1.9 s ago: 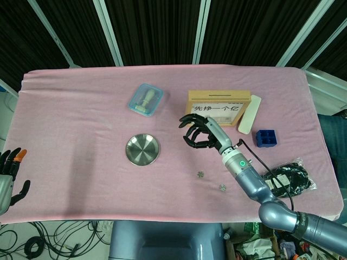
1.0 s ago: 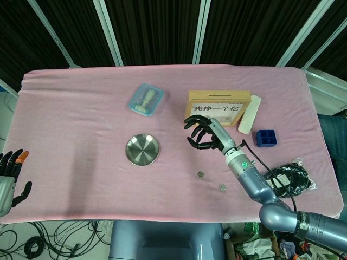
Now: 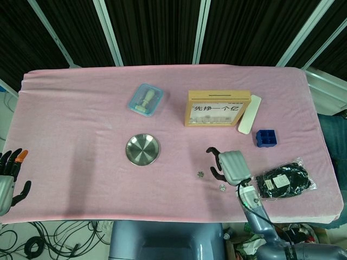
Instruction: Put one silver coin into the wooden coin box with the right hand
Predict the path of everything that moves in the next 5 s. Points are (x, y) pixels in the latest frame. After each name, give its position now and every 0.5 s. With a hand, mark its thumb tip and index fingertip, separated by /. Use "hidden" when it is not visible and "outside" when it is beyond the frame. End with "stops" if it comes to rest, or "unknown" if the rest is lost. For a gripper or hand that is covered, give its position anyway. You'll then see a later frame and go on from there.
right robot hand: (211, 167)/(207, 152) (210, 180)/(204, 166) (208, 182)/(204, 170) (206, 181)/(202, 172) (203, 180)/(201, 173) stops

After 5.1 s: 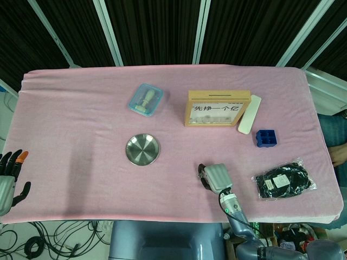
silver coin: (201, 174) (201, 174) (201, 174) (201, 174) (200, 173) (198, 168) (202, 142) (206, 100) (211, 81) (214, 86) (216, 91)
left robot hand: (29, 182)/(27, 152) (29, 182)/(27, 152) (29, 182)/(27, 152) (29, 182)/(27, 152) (29, 182)/(27, 152) (29, 182)/(26, 152) (28, 182)/(25, 151) (25, 181)/(22, 150) stops
right robot hand: (202, 178)/(200, 173) (201, 178)/(200, 173) (202, 177)/(201, 172) (201, 176)/(201, 173) (200, 174)/(199, 171) (198, 169)/(198, 166) (202, 144)/(202, 141) (206, 101)/(206, 99) (211, 82)/(211, 79) (214, 87)/(215, 85) (215, 92)/(216, 89)

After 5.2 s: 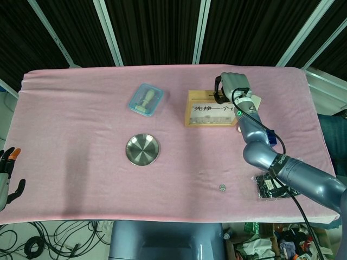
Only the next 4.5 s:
right robot hand: (216, 93)/(216, 90) (217, 94)/(218, 91) (218, 95)/(219, 92) (220, 96)/(220, 93) (221, 96)/(221, 94) (221, 97)/(221, 93) (219, 97)/(218, 82) (231, 112)/(229, 84) (264, 151)/(264, 122) (297, 190)/(298, 160)

